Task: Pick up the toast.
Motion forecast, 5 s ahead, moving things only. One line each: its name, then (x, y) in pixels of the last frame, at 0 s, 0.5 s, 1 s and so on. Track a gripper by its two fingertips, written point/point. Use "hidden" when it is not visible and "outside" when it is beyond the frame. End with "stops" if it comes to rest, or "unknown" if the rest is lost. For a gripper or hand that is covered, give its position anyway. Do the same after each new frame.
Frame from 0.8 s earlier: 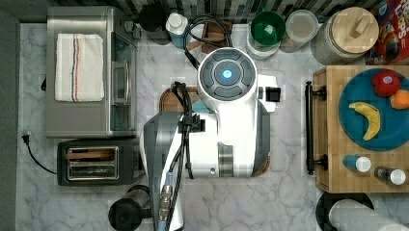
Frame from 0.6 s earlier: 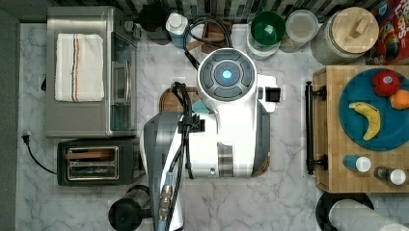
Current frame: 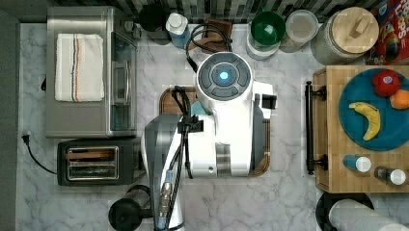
gripper: (227, 116)/(223, 111) (210, 130)/(208, 125) (170, 139)/(167, 128) (124, 173)/(118, 142) (80, 175)/(74, 142) (83, 159)/(84, 126) (83, 159)/(88, 128) (81, 167)/(86, 138) (82, 160)/(85, 148) (85, 159)/(87, 151) (84, 156)/(86, 150)

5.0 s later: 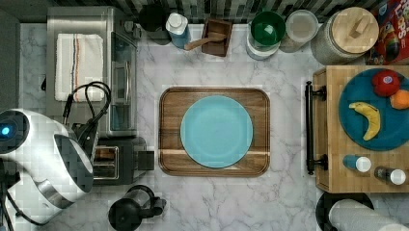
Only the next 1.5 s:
gripper: (84, 156)/(86, 150) (83, 161)/(83, 155) (124, 140)/(123, 133) (223, 120)/(224, 113)

